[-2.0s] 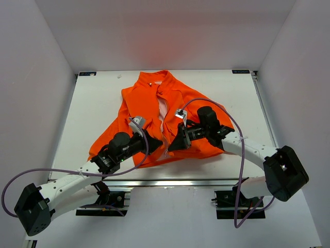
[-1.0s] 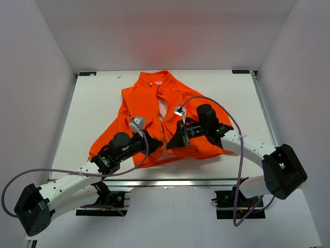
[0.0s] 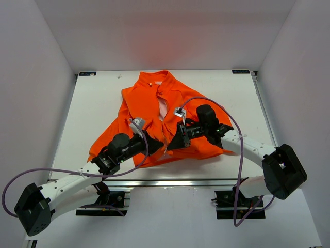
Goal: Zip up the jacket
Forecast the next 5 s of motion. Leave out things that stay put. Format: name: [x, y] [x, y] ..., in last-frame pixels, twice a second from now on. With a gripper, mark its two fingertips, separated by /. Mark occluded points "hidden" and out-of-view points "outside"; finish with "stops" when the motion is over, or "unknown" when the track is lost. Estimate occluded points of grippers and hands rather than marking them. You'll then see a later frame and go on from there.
robot's left gripper: [163, 143]/[163, 143] [163, 145]/[163, 145] [165, 148]/[165, 149] [166, 151]/[166, 151] [164, 154]/[168, 155] [162, 157]/[167, 158] [165, 156]/[167, 157] [166, 157]/[166, 157] [166, 157]/[166, 157] [168, 160]/[168, 160] [169, 158]/[169, 158]
robot's right gripper: [167, 148]/[167, 148] [166, 146]/[166, 146] [167, 146]/[167, 146] [169, 148]/[169, 148] [170, 153]/[170, 153] [169, 151]/[169, 151] [168, 153]/[168, 153] [168, 153]/[168, 153] [167, 150]/[167, 150] [168, 151]/[174, 144] [172, 171]/[177, 164]

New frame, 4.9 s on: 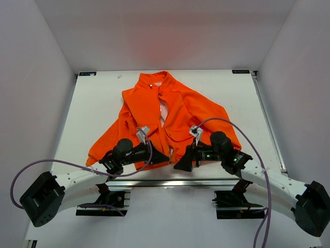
robot's right gripper: [174, 167]/[179, 160] [167, 171]/[173, 166] [165, 168]/[170, 165] [166, 167]/[169, 166] [169, 167]/[169, 167] [170, 166]/[170, 166] [170, 168]/[170, 168] [172, 165]/[172, 165] [171, 159]/[171, 160] [169, 151]/[170, 152] [170, 148]/[174, 147]

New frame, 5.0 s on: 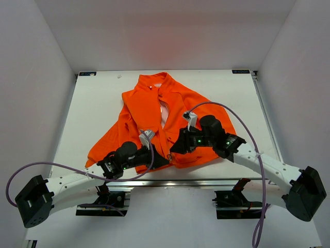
robot's right gripper: [170, 150]/[173, 148] [167, 154]/[169, 151] [167, 155]/[169, 152] [167, 155]/[169, 152] [166, 155]/[168, 153] [165, 156]/[167, 153] [165, 155]/[166, 153] [167, 156]/[168, 154] [169, 154]/[171, 151] [173, 155]/[176, 148] [169, 164]/[174, 155]

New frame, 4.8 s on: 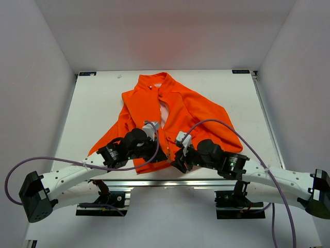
orange jacket: [165, 126] [165, 126] [165, 126] [165, 126] [165, 126] [165, 126] [165, 126] [164, 129] [163, 133] stops
robot's left gripper: [167, 157]/[167, 157] [167, 157]/[167, 157] [168, 157]/[168, 157] [167, 156]/[167, 156] [168, 157]/[168, 157] [166, 159]/[166, 159] [163, 164]/[163, 164] [158, 170]/[158, 170] [150, 177]/[150, 177] [147, 174]/[147, 174] [139, 186]/[154, 181]
robot's right gripper: [170, 163]/[174, 155] [169, 159]/[174, 152] [165, 159]/[170, 152] [167, 155]/[168, 153] [168, 152]/[168, 152] [169, 146]/[169, 146] [169, 134]/[169, 134] [169, 114]/[169, 114] [167, 85]/[167, 85] [163, 73]/[163, 73] [166, 80]/[177, 77]

